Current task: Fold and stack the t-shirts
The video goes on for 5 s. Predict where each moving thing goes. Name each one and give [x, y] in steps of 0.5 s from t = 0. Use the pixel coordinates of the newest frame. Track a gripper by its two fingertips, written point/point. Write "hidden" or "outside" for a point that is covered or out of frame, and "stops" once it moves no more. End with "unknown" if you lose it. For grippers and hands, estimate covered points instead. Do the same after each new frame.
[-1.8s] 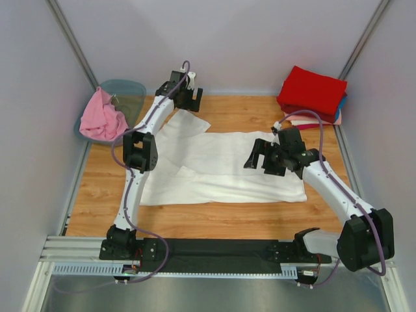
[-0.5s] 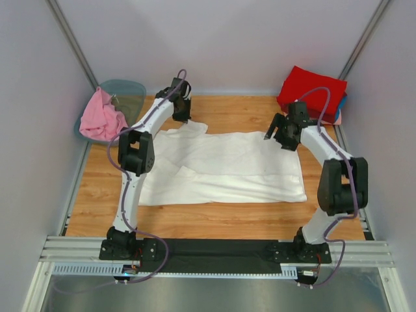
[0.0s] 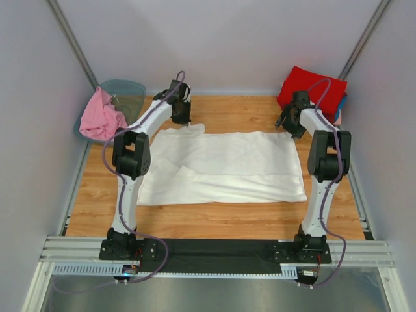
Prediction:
white t-shirt with black print: [218, 166] [218, 166] [216, 164] [218, 169] [220, 175] [220, 177] [220, 177] [218, 174] [212, 184] [206, 194] [205, 194]
robot's left gripper: [188, 125]/[188, 125] [189, 124]/[189, 124] [187, 113]/[187, 113] [177, 126]/[177, 126] [170, 146]/[170, 146] [163, 158]/[163, 158] [152, 183]/[172, 182] [161, 177]/[175, 176] [179, 136]/[187, 135] [203, 110]/[218, 112] [161, 132]/[180, 133]
robot's right gripper: [279, 129]/[293, 137] [286, 132]/[288, 133] [287, 133]/[287, 133] [289, 136]/[289, 136] [293, 149]/[293, 149] [296, 157]/[297, 158] [289, 145]/[305, 154] [252, 162]/[267, 166] [207, 206]/[223, 205] [213, 174]/[232, 173] [219, 122]/[229, 125]

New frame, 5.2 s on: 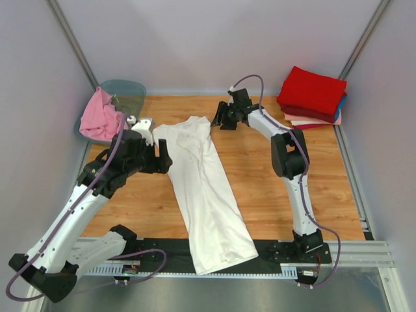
white t-shirt with black print: [205, 194] [211, 183] [217, 173] [219, 169] [219, 168] [219, 168] [219, 168] [219, 168] [219, 167] [218, 148] [218, 144]
robot's left gripper: [153, 159]/[172, 161] [140, 176]/[159, 179] [138, 175]/[158, 179] [140, 174]/[159, 179] [152, 177]/[170, 180] [170, 207]/[185, 211] [177, 221]/[192, 224] [194, 227]/[200, 228] [196, 228]/[196, 228] [197, 188]/[197, 188] [199, 155]/[199, 155]
robot's right gripper: [212, 125]/[221, 128] [193, 135]/[197, 136] [227, 124]/[227, 124] [221, 116]/[233, 119] [240, 103]/[260, 107] [238, 192]/[257, 195] [242, 222]/[257, 224] [244, 232]/[247, 232] [250, 228]/[250, 228] [249, 183]/[249, 183] [244, 153]/[244, 153]

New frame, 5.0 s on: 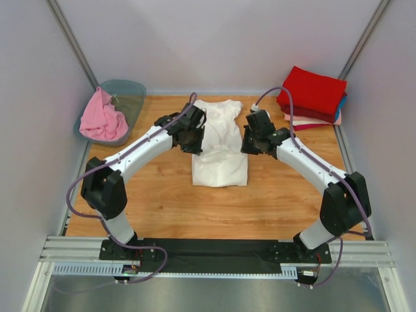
white t-shirt with black print: [218, 144] [218, 143] [218, 143] [217, 143] [218, 142] [219, 140] [217, 139] [216, 138] [216, 138] [216, 138] [216, 155]
robot's left gripper: [199, 153]/[199, 153] [196, 156]/[196, 156] [183, 139]/[196, 138] [182, 147]/[194, 147] [191, 162]/[200, 162] [199, 141]/[205, 141] [177, 139]/[193, 138] [185, 179]/[198, 177] [190, 179]/[200, 177] [198, 178]/[198, 178] [197, 196]/[197, 196]
robot's right gripper: [243, 150]/[243, 150] [237, 148]/[237, 148] [235, 126]/[249, 130] [225, 142]/[234, 143] [216, 150]/[216, 150] [224, 141]/[225, 141] [235, 148]/[246, 151] [239, 169]/[248, 172] [239, 171]/[244, 173] [241, 173]/[241, 173] [248, 185]/[248, 185]

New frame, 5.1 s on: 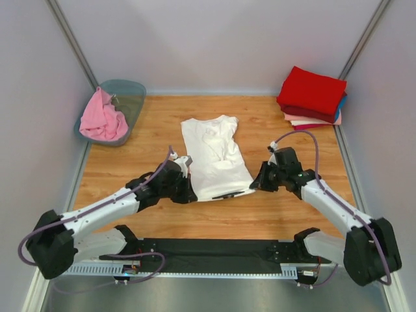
white t-shirt with black print: [216, 160] [215, 155] [213, 148] [213, 144] [213, 144] [212, 152] [212, 159] [212, 159] [212, 159] [207, 159] [210, 150]
robot's left gripper: [196, 198]/[196, 198] [192, 175]/[192, 175] [188, 148]/[188, 148] [175, 139]/[183, 136] [181, 136]/[187, 135] [183, 149]/[188, 148] [182, 148]/[188, 148] [181, 151]/[185, 151] [180, 157]/[183, 157] [183, 155]/[185, 155] [171, 140]/[180, 141]
robot's right gripper: [251, 186]/[251, 186] [253, 166]/[253, 166] [240, 135]/[240, 135] [236, 121]/[249, 126] [225, 122]/[227, 123] [221, 162]/[222, 162] [219, 148]/[235, 151] [235, 153]/[251, 159] [226, 148]/[238, 156] [224, 155]/[226, 157] [226, 141]/[226, 142]

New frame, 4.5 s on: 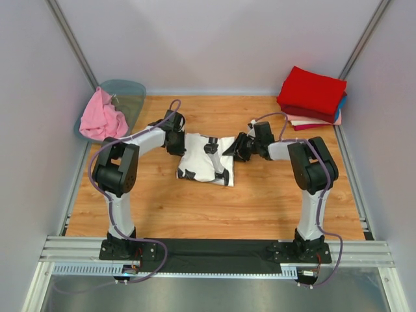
white t-shirt with black print: [207, 159] [209, 152] [225, 125] [247, 103] [272, 83] [295, 77] [307, 76] [309, 82] stops
robot's left gripper: [183, 155]/[185, 155] [174, 142]/[181, 143] [147, 167]/[158, 168] [147, 170]/[155, 172] [148, 172]/[156, 173] [149, 175]/[156, 177] [149, 177]/[156, 179] [150, 178]/[156, 180] stops
robot's right gripper: [223, 154]/[227, 157] [225, 143]/[226, 144] [235, 114]/[236, 114] [255, 93]/[256, 94] [282, 76]/[282, 76] [314, 68]/[315, 68] [325, 72]/[325, 72] [331, 84]/[332, 84] [334, 82]/[334, 83] [336, 83]/[336, 83] [336, 82]/[338, 84]

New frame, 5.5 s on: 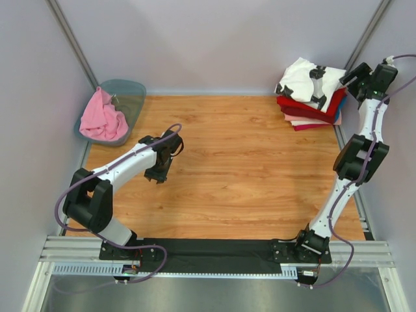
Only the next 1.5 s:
robot's left gripper: [151, 180]/[157, 182] [151, 176]/[157, 178] [147, 166]/[153, 168] [122, 156]/[139, 155]
robot's right gripper: [346, 79]/[357, 91] [368, 49]/[379, 66] [204, 148]/[220, 148] [221, 187]/[238, 183]

